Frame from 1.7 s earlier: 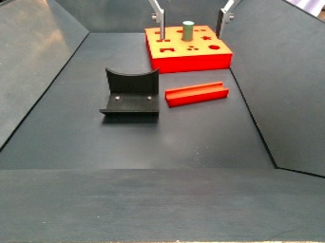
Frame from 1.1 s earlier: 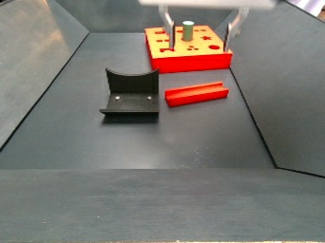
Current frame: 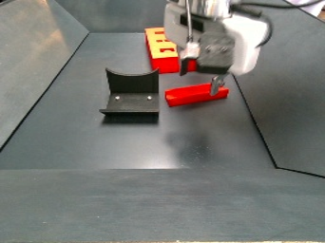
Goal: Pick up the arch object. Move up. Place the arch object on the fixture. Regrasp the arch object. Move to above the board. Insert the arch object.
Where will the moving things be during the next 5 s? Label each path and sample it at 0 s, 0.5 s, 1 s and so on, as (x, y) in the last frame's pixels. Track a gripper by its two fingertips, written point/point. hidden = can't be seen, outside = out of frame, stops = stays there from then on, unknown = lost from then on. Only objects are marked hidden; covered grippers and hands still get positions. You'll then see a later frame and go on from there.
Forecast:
red arch block: (197, 94) (197, 94) (197, 94) (196, 94) (195, 93) (195, 89) (195, 75) (198, 57) (192, 43) (186, 29) (177, 18)
gripper: (183, 75)/(211, 92) (185, 84)/(205, 101) (186, 88)/(205, 106) (191, 92)/(200, 100) (191, 89)/(200, 97) (189, 88)/(198, 96) (191, 74)/(201, 81) (193, 59)/(202, 66) (196, 35)/(207, 42) (192, 19)/(206, 25) (169, 19)/(186, 24)

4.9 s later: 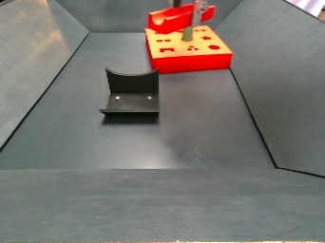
red arch block: (181, 17) (162, 19) (143, 20) (128, 21) (129, 22) (132, 33) (132, 67) (131, 78) stops
gripper: (174, 19)/(191, 24) (150, 19)/(169, 24) (129, 22)/(149, 25) (118, 24)/(138, 26) (120, 22)/(140, 23) (122, 32)/(141, 33) (123, 65)/(140, 65) (123, 78)/(139, 78) (113, 78)/(148, 78) (107, 53)/(146, 54) (103, 27)/(145, 27)

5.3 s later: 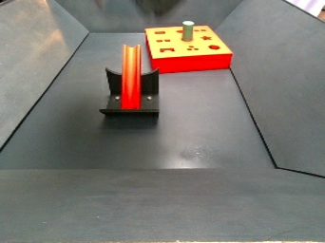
red arch block: (131, 78) (131, 78) (131, 78) (131, 78) (131, 78) (131, 78) (131, 78) (131, 78) (131, 78) (133, 77) (136, 60)
gripper: (102, 5)/(144, 4) outside outside outside outside outside outside (108, 12)/(150, 8) (112, 42)/(150, 39) (122, 62)/(144, 61) (127, 45)/(144, 44)

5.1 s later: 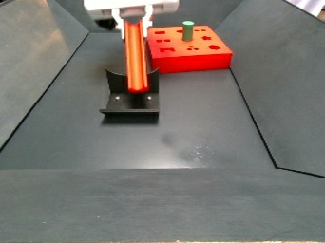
red arch block: (136, 57) (141, 29) (145, 0) hidden hidden hidden hidden hidden (164, 3) (166, 16) (168, 23)
gripper: (128, 42)/(144, 40) (130, 12)/(149, 9) outside outside outside outside outside outside outside (155, 2)/(169, 1) (160, 7)/(174, 6)

